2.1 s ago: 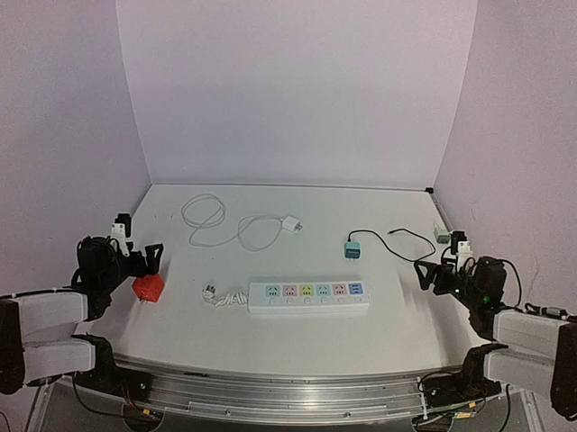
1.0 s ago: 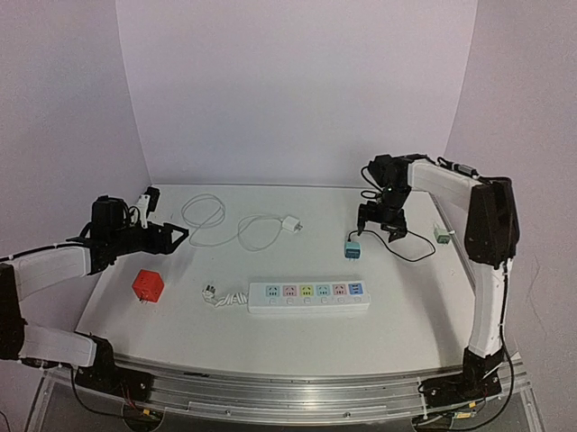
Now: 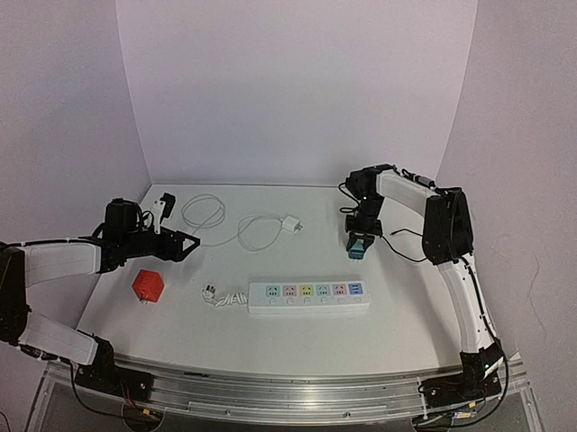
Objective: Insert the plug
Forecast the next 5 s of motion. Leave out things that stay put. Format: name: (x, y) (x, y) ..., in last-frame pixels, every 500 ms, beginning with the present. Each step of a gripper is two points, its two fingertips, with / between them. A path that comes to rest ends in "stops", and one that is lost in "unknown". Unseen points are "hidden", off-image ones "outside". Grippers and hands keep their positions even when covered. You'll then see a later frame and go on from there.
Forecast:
teal charger with black cable: (357, 249) (318, 201) (282, 156) (276, 158) (269, 160) (263, 166) (261, 179) (260, 180) (258, 181) (259, 186) (259, 189)
robot's left gripper: (177, 236)/(198, 242) (203, 213)/(219, 230) (261, 158)/(275, 182) (266, 151)/(277, 164) (268, 158)/(274, 167) (263, 171)/(269, 180) (259, 181)/(264, 190) (259, 181)/(262, 192) (259, 182)/(262, 193) stops
robot's right gripper: (353, 249)/(360, 250) (342, 194)/(352, 198) (278, 146)/(288, 153) (264, 142)/(275, 150) (262, 150)/(272, 157) (258, 165)/(268, 171) (253, 176)/(270, 184) (257, 183)/(278, 195) (255, 177)/(279, 192) (252, 183)/(269, 193) (254, 184)/(268, 193)

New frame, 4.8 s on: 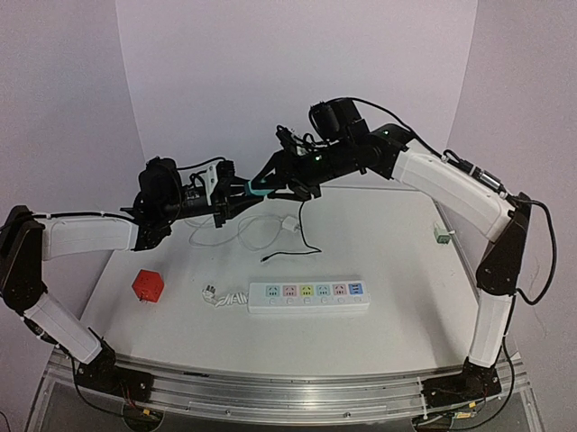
teal charger with black cable: (260, 187) (259, 192) (328, 227) (340, 247) (352, 268) (350, 277) (345, 282) (343, 285) (342, 287) hidden hidden
robot's left gripper: (259, 186)/(262, 198) (257, 179)/(263, 211) (265, 222)/(266, 256) (275, 271)/(272, 302) (281, 282)/(278, 308) stops
robot's right gripper: (255, 184)/(269, 193) (255, 187)/(270, 195) (319, 222)/(338, 225) (347, 244)/(366, 245) (346, 265)/(365, 266) (339, 280)/(357, 280) (336, 284)/(355, 285) (335, 287)/(353, 287) (332, 289)/(350, 288) (334, 290)/(351, 290) (335, 293)/(352, 294)

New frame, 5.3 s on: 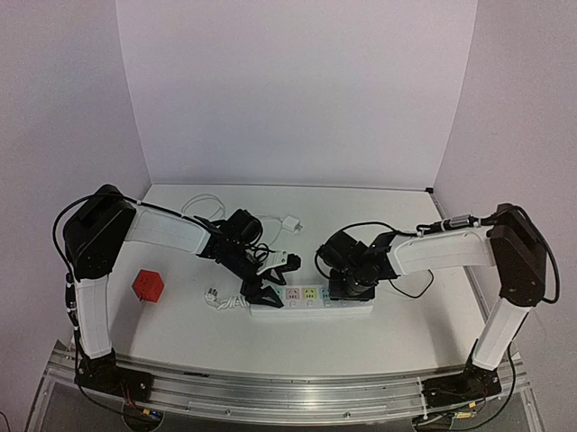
robot's right gripper: (335, 293)/(352, 294) (336, 293)/(353, 294) (335, 292)/(352, 293) (335, 293)/(352, 295) (335, 299)/(352, 299) (333, 327)/(366, 321) (336, 331)/(368, 325) (342, 295)/(366, 299) (338, 264)/(369, 272) (332, 279)/(367, 279) (338, 288)/(361, 286)

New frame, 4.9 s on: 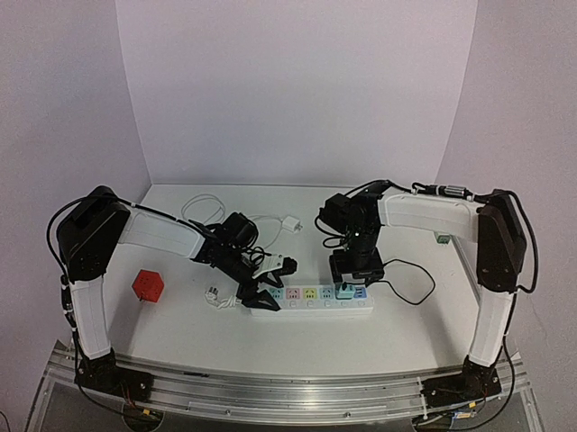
teal charger with black cable: (344, 291) (346, 290) (345, 290) (345, 288) (344, 289) (344, 290) (343, 289) (338, 284) stops
robot's left gripper: (281, 287)/(278, 309) (281, 287)/(278, 309) (281, 287)/(278, 309) (281, 287)/(278, 310) (281, 287)/(278, 310) (281, 287)/(278, 310) (281, 287)/(277, 309) (281, 287)/(277, 309) (280, 288)/(274, 313) (274, 285)/(266, 310) (271, 279)/(263, 304)
robot's right gripper: (337, 287)/(365, 285) (340, 288)/(352, 287) (339, 289)/(351, 288) (338, 289)/(350, 288) (338, 291)/(350, 290) (338, 293)/(350, 292) (335, 290)/(351, 289) (317, 276)/(342, 273) (342, 224)/(370, 224) (420, 222)/(443, 227) (433, 226)/(454, 230)

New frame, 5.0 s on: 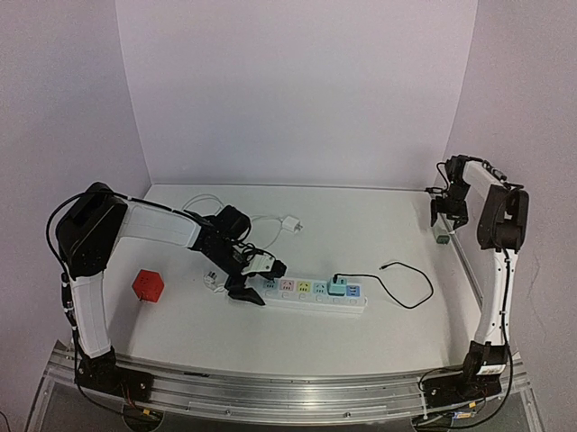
green charger with white cable: (442, 235) (441, 235) (433, 213) (383, 116) (346, 112) (324, 109) (317, 107) (318, 109) (318, 119) (314, 128) (311, 135)
robot's left gripper: (271, 280)/(263, 305) (271, 285)/(264, 308) (282, 264)/(279, 287) (308, 168)/(317, 199) (323, 106)/(342, 138) (318, 114)/(330, 131) (310, 107)/(322, 120) (312, 110)/(322, 121) (313, 121)/(322, 132) (310, 119)/(323, 133) (310, 126)/(318, 134)
robot's right gripper: (433, 224)/(453, 227) (434, 235)/(445, 236) (436, 211)/(445, 213) (383, 100)/(391, 106) (335, 92)/(342, 98) (319, 95)/(327, 102) (311, 96)/(319, 102) (314, 100)/(322, 106) (318, 112)/(323, 119) (314, 120)/(319, 127) (310, 123)/(317, 131)

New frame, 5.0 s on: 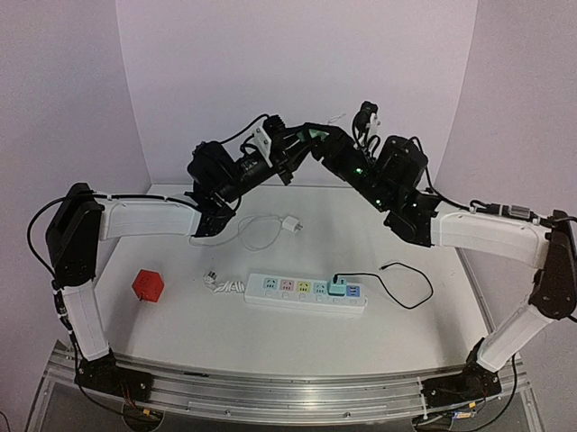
green charger with white cable: (311, 136) (299, 153) (300, 166) (301, 167) (303, 170) (304, 171) (303, 171) (303, 171) (303, 171) (304, 176) (305, 176)
robot's left gripper: (309, 128)/(316, 137) (299, 148)/(303, 162) (301, 158)/(304, 172) (301, 160)/(304, 174) (304, 164)/(306, 179) (304, 163)/(306, 178) (304, 163)/(306, 178) (304, 163)/(306, 178) (304, 162)/(306, 177) (305, 167)/(307, 181) (305, 166)/(308, 183)
robot's right gripper: (305, 127)/(317, 137) (315, 151)/(332, 160) (313, 156)/(329, 165) (362, 142)/(384, 147) (304, 156)/(323, 162) (294, 179)/(308, 184) (303, 164)/(316, 170) (302, 165)/(312, 170) (300, 165)/(309, 170) (301, 170)/(310, 175) (301, 170)/(311, 176)

